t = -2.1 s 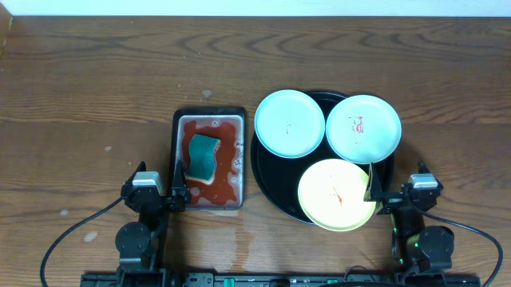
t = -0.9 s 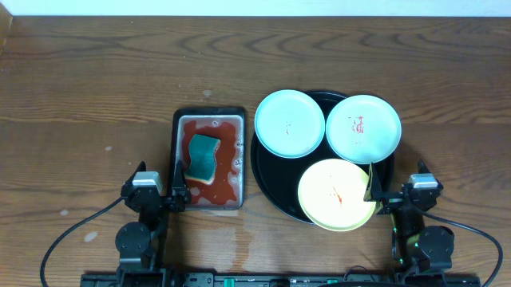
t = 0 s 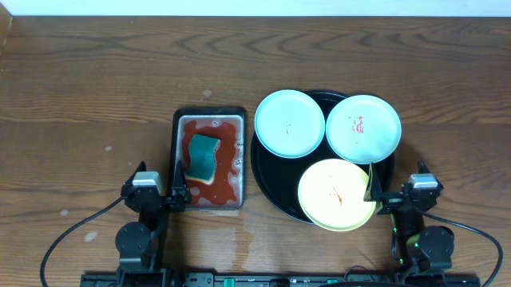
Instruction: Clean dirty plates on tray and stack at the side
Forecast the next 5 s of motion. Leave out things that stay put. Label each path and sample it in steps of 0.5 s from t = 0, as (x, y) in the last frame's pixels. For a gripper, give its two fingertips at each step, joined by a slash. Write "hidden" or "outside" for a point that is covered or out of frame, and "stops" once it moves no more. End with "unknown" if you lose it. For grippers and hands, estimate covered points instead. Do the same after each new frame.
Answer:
robot's left gripper: (149, 162)/(183, 163) (152, 169)/(184, 168) (149, 174)/(183, 172) (152, 174)/(186, 170) (154, 144)/(188, 141) (177, 143)/(206, 141) (193, 158)/(213, 159) (203, 160)/(211, 160) (193, 152)/(213, 153) (194, 155)/(212, 155) (204, 162)/(207, 162)
robot's right gripper: (373, 165)/(417, 163) (365, 167)/(408, 161) (363, 170)/(404, 166) (361, 160)/(401, 159) stops

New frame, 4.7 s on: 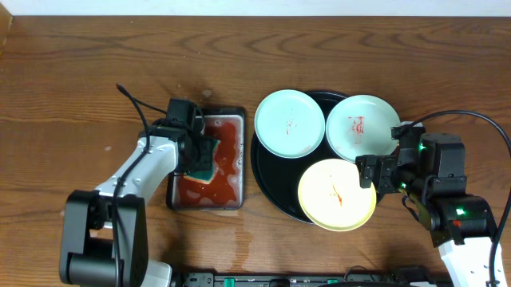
green and yellow sponge: (202, 159) (203, 159) (199, 158) (196, 158) (196, 158) (202, 158) (204, 158) (204, 158) (216, 132) (211, 112) (204, 107)
yellow plate: (337, 195) (337, 195) (337, 195) (337, 195) (333, 195) (326, 187) stops
robot's left gripper: (196, 162)/(211, 162) (205, 163)/(207, 163) (201, 159)/(203, 158) (198, 160)/(201, 160) (198, 161)/(200, 161) (205, 161)/(207, 161) (206, 160)/(208, 159) (206, 160)/(208, 159) (223, 135)/(225, 135) (207, 110)/(208, 110) (205, 111)/(206, 110)
robot's right gripper: (358, 159)/(398, 158) (358, 160)/(398, 158) (355, 163)/(392, 163) (351, 176)/(372, 177) (356, 184)/(365, 185) (360, 184)/(360, 184) stops

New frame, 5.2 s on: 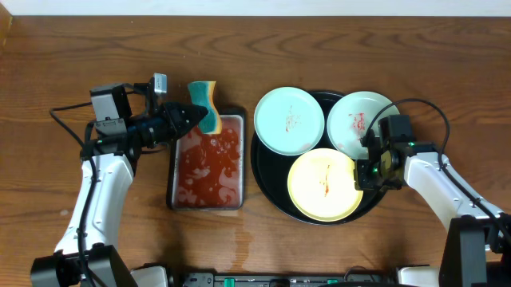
green and yellow sponge: (205, 107) (212, 139) (227, 156) (233, 156) (236, 155) (267, 159) (306, 165) (322, 174) (312, 174) (312, 174) (329, 177)
robot's left gripper: (206, 111)/(207, 110) (214, 142)/(216, 141) (229, 160)/(231, 160) (237, 159)/(240, 159) (241, 158)/(243, 158) (254, 142)/(257, 142) (309, 147)/(311, 147) (329, 184)/(331, 184) (310, 181)/(312, 182) (316, 167)/(318, 167) (327, 182)/(330, 183)

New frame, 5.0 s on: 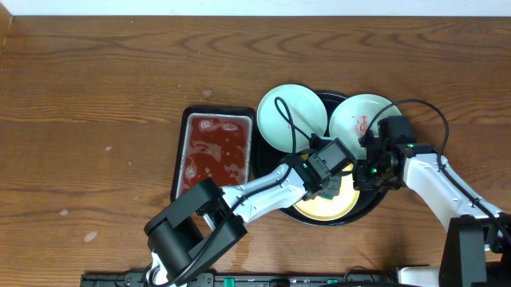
green and yellow sponge: (329, 177) (306, 174) (319, 163) (330, 159) (331, 157) (319, 162) (318, 167) (317, 172) (316, 177) (271, 160) (228, 149)
robot's left gripper: (327, 182)/(330, 183) (302, 180)/(305, 181) (318, 167)/(321, 167) (330, 159)/(332, 159) (329, 153)/(331, 153) (310, 161)/(312, 161) (311, 166)/(314, 167) (330, 188)/(332, 189) (308, 180)/(311, 180) (269, 157)/(272, 157) (223, 148)/(226, 148)

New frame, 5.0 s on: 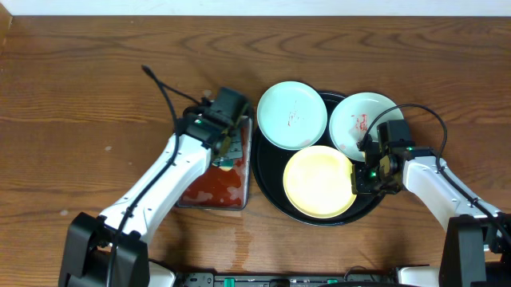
green and yellow sponge: (228, 149) (213, 155) (214, 161) stops
yellow plate: (320, 182) (318, 179) (324, 165) (332, 145) (315, 137) (319, 136) stops
robot's left gripper: (223, 148)/(226, 148) (215, 157)/(217, 157) (215, 165)/(218, 164) stops
robot's right gripper: (355, 187)/(355, 187) (355, 174)/(355, 174) (363, 157)/(363, 157) (371, 139)/(371, 139) (341, 135)/(341, 135) stops

